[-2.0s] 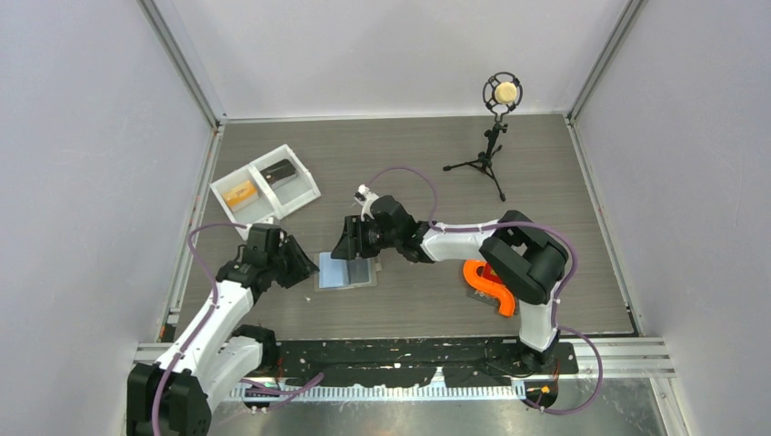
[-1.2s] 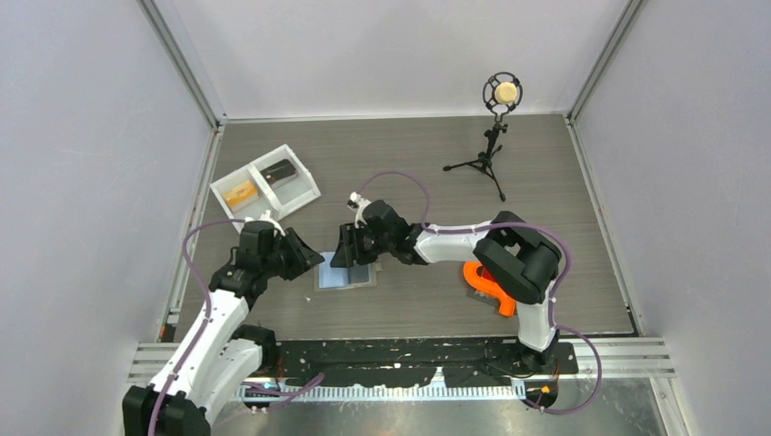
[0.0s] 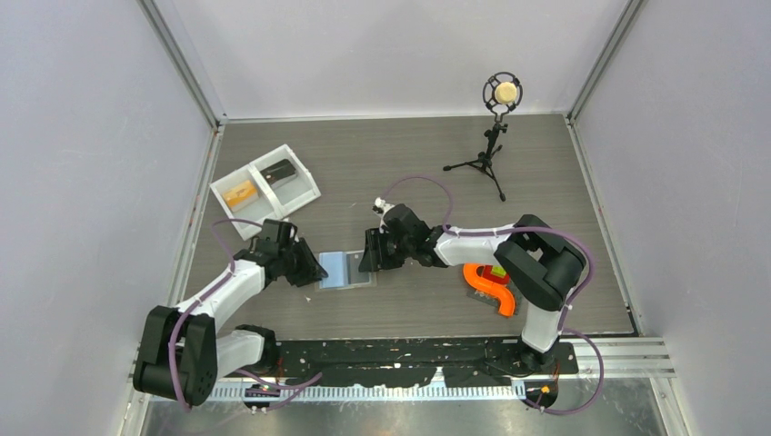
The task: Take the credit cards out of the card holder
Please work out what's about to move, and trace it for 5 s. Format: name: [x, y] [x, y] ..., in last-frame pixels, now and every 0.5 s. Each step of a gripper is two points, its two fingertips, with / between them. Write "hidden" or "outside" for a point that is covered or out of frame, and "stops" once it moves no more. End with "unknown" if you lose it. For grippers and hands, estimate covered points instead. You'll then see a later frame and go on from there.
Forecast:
black credit card: [359, 269] [359, 266] [357, 265] [354, 264] hidden hidden hidden hidden [343, 270] stops
robot's right gripper: [360, 270]/[372, 268] [357, 269]/[367, 267] [351, 266]/[358, 265] [348, 266]/[352, 265] [343, 267]/[350, 266] [341, 268]/[350, 267] [343, 269]/[349, 268] [344, 271]/[355, 269] [347, 272]/[360, 270] [341, 273]/[362, 265] [342, 271]/[365, 258]

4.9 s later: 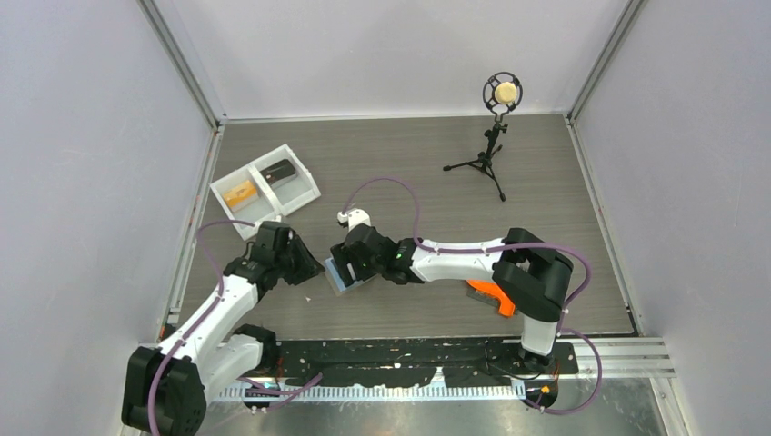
grey card holder with blue sleeves: [355, 265] [355, 265] [357, 263] [365, 251] [364, 251] [364, 251] [364, 251] [362, 252] [356, 263] [352, 268] [349, 271]
black credit card: [345, 272] [345, 272] [346, 270] [355, 259] [355, 259] [354, 260] [353, 261] [351, 263] [344, 270] [341, 275] [340, 277]
robot's left gripper: [317, 271]/[322, 267] [315, 272]/[321, 268] [316, 273]/[321, 269] [317, 274]/[323, 271] [330, 271]/[335, 268] [326, 265]/[331, 262] [320, 268]/[324, 265] [319, 271]/[324, 267] [325, 268]/[330, 265] [340, 266]/[344, 263] [349, 254]/[353, 251]
robot's right gripper: [342, 273]/[365, 261] [344, 274]/[367, 260] [352, 268]/[372, 255] [398, 230]/[417, 224] [368, 246]/[387, 236] [350, 271]/[368, 250] [358, 265]/[369, 250] [364, 256]/[365, 255] [352, 269]/[353, 269] [358, 272]/[366, 268] [355, 269]/[366, 262]

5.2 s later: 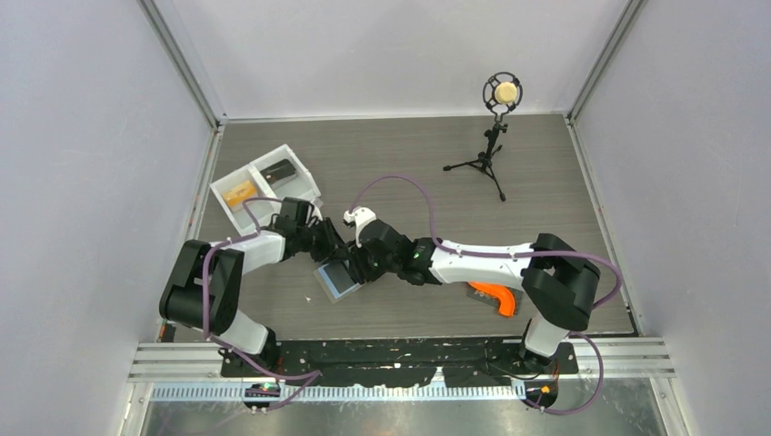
black credit card: [340, 277] [340, 277] [341, 277] [342, 276] [346, 274] [356, 266] [358, 253] [359, 238] [371, 253] [364, 251] [358, 254]
robot's left gripper: [350, 256]/[354, 253] [338, 240]/[342, 237] [329, 280]/[333, 277] [330, 280]/[333, 278] [332, 279]/[334, 277] [331, 278]/[335, 276] [331, 256]/[337, 255] [327, 251]/[338, 245] [327, 251]/[339, 237] [342, 256]/[349, 244] [348, 250]/[349, 249]
robot's right gripper: [351, 272]/[361, 265] [355, 271]/[362, 267] [351, 276]/[356, 273] [353, 275]/[353, 275] [358, 272]/[358, 272] [367, 268]/[367, 268] [369, 258]/[370, 258] [368, 241]/[369, 241] [381, 257]/[381, 256] [373, 257]/[374, 256] [369, 265]/[374, 251]

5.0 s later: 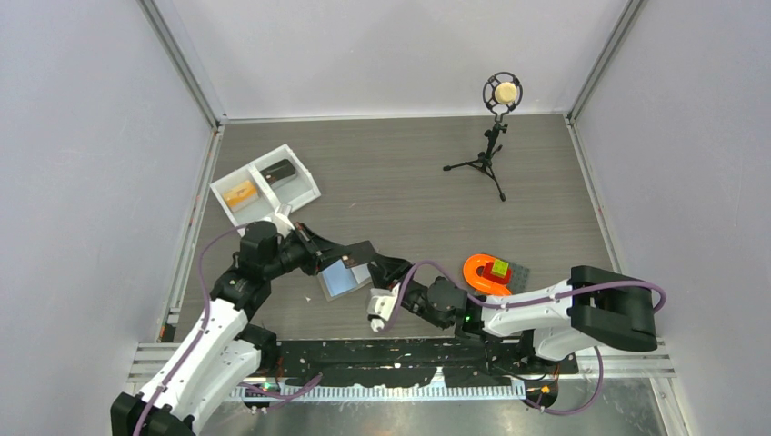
black credit card: [359, 254] [353, 254] [359, 249] [362, 245] [365, 233] [360, 232] [336, 206] [279, 173] [274, 168] stops
robot's left gripper: [349, 249]/[349, 249] [343, 247]/[344, 246] [351, 243]/[351, 243] [351, 244]/[355, 245] [352, 244]/[357, 245] [349, 235]/[349, 235] [326, 212]/[326, 212] [269, 174]/[269, 174] [262, 164]/[262, 163] stops
robot's right gripper: [369, 263]/[372, 253] [379, 261]/[389, 243] [370, 244]/[377, 236] [371, 241]/[371, 240] [376, 230]/[376, 230] [377, 234]/[377, 234] [382, 236]/[390, 225] [389, 238]/[399, 226] stops

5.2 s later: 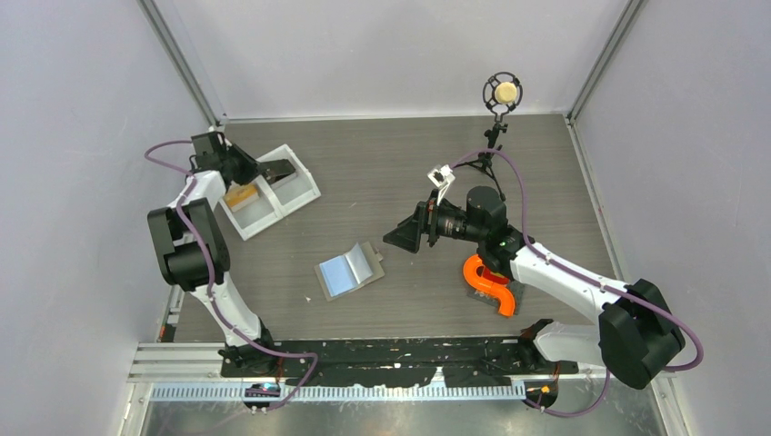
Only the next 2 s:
robot's left gripper: [264, 168]/[265, 167] [262, 169]/[264, 166] [258, 164]/[263, 159] [258, 166]/[279, 144] [280, 195]/[306, 186]
robot's right gripper: [385, 238]/[398, 226] [385, 237]/[398, 226] [384, 235]/[398, 224] [393, 230]/[413, 218] [413, 218]/[439, 206]

